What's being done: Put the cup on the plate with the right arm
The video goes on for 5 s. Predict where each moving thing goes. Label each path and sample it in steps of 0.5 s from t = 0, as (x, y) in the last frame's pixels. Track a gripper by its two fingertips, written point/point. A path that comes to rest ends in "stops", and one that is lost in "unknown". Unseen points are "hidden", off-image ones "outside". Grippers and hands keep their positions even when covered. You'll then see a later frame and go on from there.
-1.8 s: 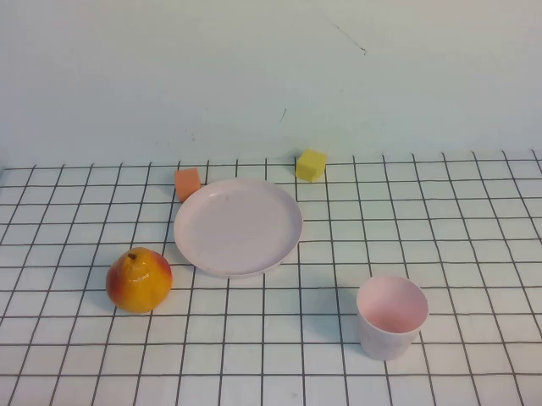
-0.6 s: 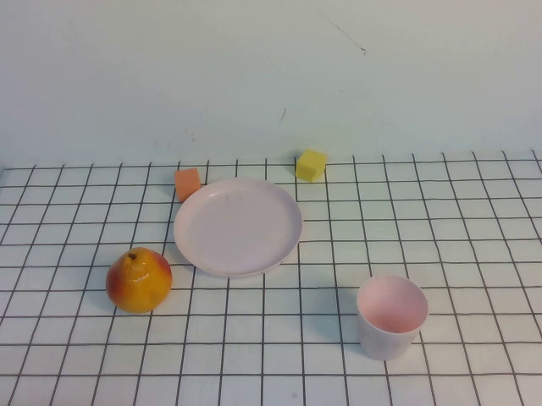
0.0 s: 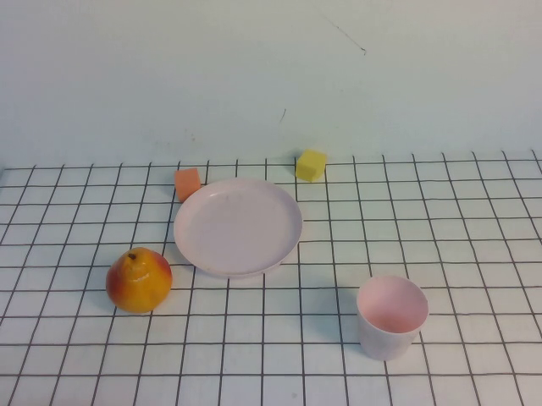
pale pink cup: (391, 317) (391, 317) (391, 317) (391, 317) (390, 316) (384, 308) (379, 301) (290, 226) (253, 197) (249, 197) (245, 198)
robot's right gripper: outside outside outside outside (436, 272)/(437, 271) (400, 304)/(419, 271) (390, 274)/(391, 272) (283, 178)/(284, 176) (265, 182)/(266, 180) (258, 136)/(275, 117) outside

